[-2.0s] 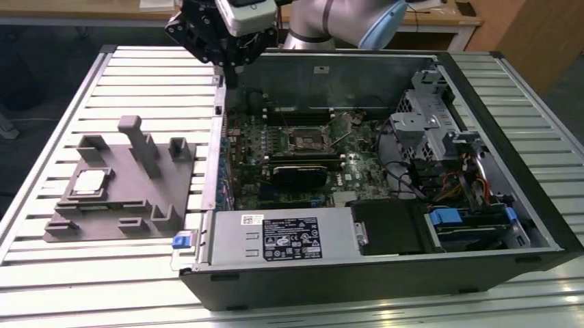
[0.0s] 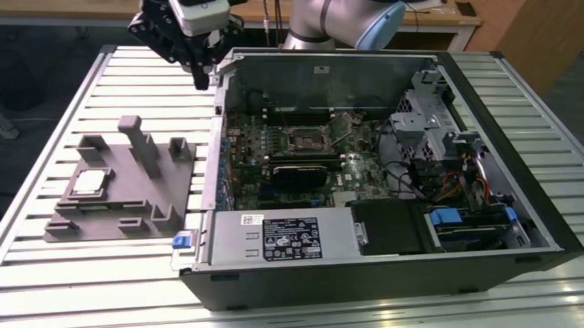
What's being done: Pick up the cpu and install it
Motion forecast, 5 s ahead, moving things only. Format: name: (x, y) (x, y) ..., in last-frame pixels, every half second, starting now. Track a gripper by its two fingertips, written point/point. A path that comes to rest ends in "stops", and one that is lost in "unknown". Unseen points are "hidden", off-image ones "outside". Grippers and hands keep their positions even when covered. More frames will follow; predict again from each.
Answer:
gripper: (207, 95)/(207, 95) (201, 95)/(200, 95) (194, 95)/(194, 95) (187, 95)/(187, 95) (180, 95)/(179, 95) (173, 95)/(173, 95) (167, 95)/(166, 95) (161, 95)/(160, 95) (155, 95)/(154, 95) (149, 95)/(148, 95) (143, 95)/(142, 95)

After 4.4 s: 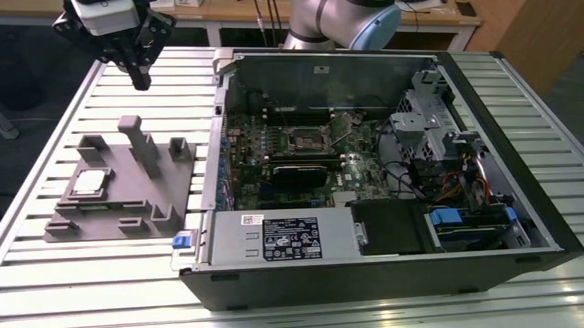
gripper: (150, 95)/(149, 95) (144, 95)/(144, 95) (138, 95)/(138, 95) (132, 95)/(132, 95) (127, 96)/(127, 96) (125, 98)/(124, 98) (122, 99)/(121, 99) (119, 101)/(118, 101) (116, 102)/(116, 102) (114, 104)/(114, 104) (113, 107)/(112, 107)

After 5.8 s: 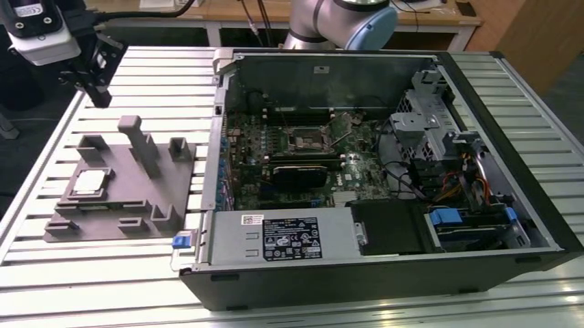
gripper: (111, 112)/(111, 112) (110, 114)/(110, 114) (109, 116)/(109, 116) (108, 118)/(107, 118) (106, 120)/(106, 120) (104, 122)/(104, 122) (102, 124)/(102, 124) (101, 126)/(100, 126) (99, 128)/(98, 128) (97, 130)/(97, 130) (96, 132)/(95, 132)

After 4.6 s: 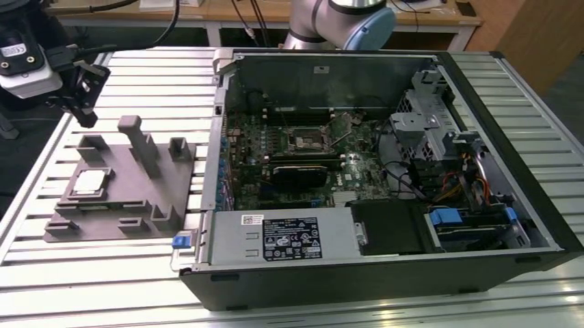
gripper: (97, 130)/(97, 130) (95, 132)/(95, 132) (94, 134)/(94, 134) (93, 136)/(93, 136) (92, 138)/(92, 138) (92, 138)/(92, 138) (92, 138)/(91, 138) (91, 138)/(90, 138) (89, 139)/(88, 139) (86, 139)/(86, 139) (84, 140)/(83, 140)

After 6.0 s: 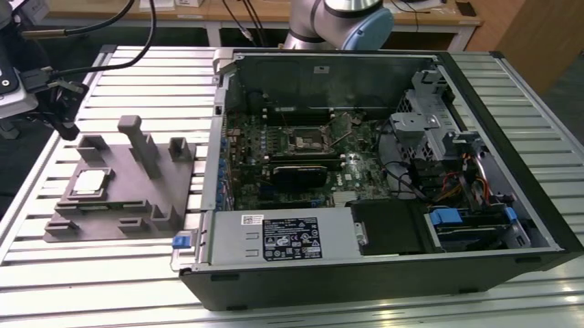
gripper: (79, 142)/(79, 142) (80, 144)/(80, 144) (81, 146)/(81, 146) (82, 148)/(81, 148) (83, 149)/(82, 149) (83, 151)/(83, 151) (84, 152)/(83, 152) (85, 154)/(84, 154) stops

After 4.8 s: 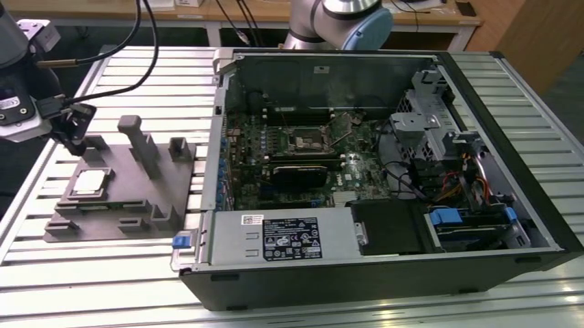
gripper: (87, 157)/(86, 157) (88, 159)/(87, 159) (88, 160)/(88, 160) (89, 161)/(89, 161) (90, 163)/(90, 163) (91, 165)/(91, 165) (92, 166)/(92, 166) (93, 168)/(92, 168) (94, 170)/(93, 170) (94, 173)/(94, 173) (95, 175)/(94, 175)

